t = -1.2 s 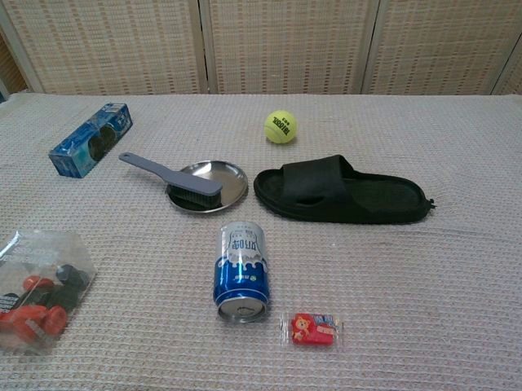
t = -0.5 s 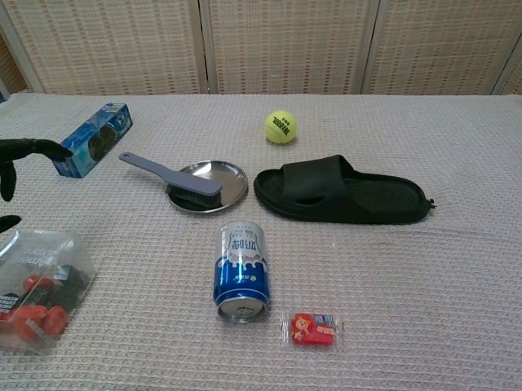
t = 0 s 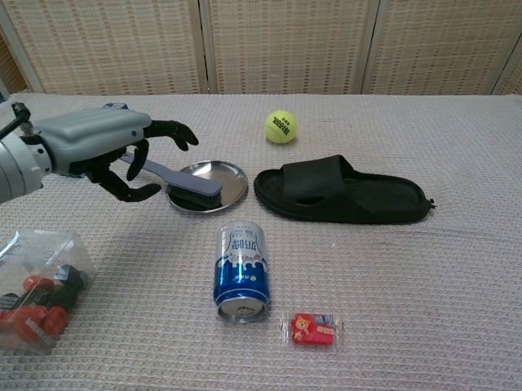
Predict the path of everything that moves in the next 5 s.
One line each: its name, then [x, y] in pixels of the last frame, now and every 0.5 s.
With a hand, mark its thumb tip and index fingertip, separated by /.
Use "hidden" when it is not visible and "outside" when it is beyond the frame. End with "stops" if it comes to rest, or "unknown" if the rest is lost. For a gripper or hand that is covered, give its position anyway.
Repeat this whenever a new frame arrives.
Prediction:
grey-purple shoe brush: [174, 178] [174, 178] [174, 178] [174, 178] [170, 183] [167, 180] [187, 170] [225, 164] [251, 164] [252, 165] [258, 169]
left robot hand: [160, 187]/[187, 149] [193, 184]/[208, 153] [188, 196]/[200, 167] [178, 196]/[193, 171] [176, 195]/[184, 174] [175, 189]/[178, 169] [195, 180]/[195, 159] [232, 176]/[231, 154] [258, 176]/[261, 154] [259, 176]/[265, 155] [265, 181]/[272, 160]
right robot hand: outside outside outside outside outside outside [520, 178]/[488, 125] [486, 204]/[438, 157] [457, 224]/[402, 191] [453, 225]/[400, 200] [453, 226]/[400, 202]

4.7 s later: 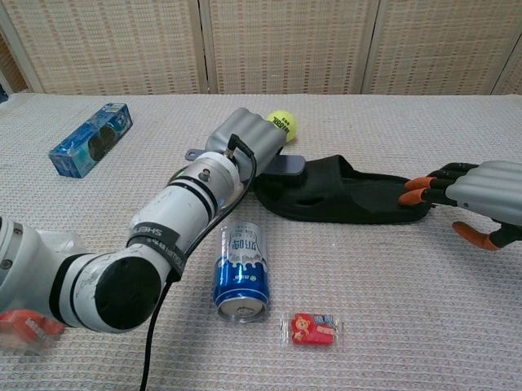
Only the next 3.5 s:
grey-purple shoe brush: [248, 165] [264, 172] [245, 168] [243, 172] [201, 169] [180, 171] [195, 171] [197, 172]
left robot hand: [255, 177]/[261, 156] [272, 184]/[279, 162] [253, 181]/[261, 160] [251, 184]/[260, 163] [212, 182]/[221, 162] [193, 184]/[203, 163] [197, 192]/[218, 162] [198, 189]/[224, 148]
right robot hand: [453, 225]/[400, 200] [453, 227]/[401, 202] [455, 222]/[402, 198] [470, 192]/[413, 152] [506, 151]/[446, 104] [520, 139]/[459, 91] [520, 136]/[463, 87] outside

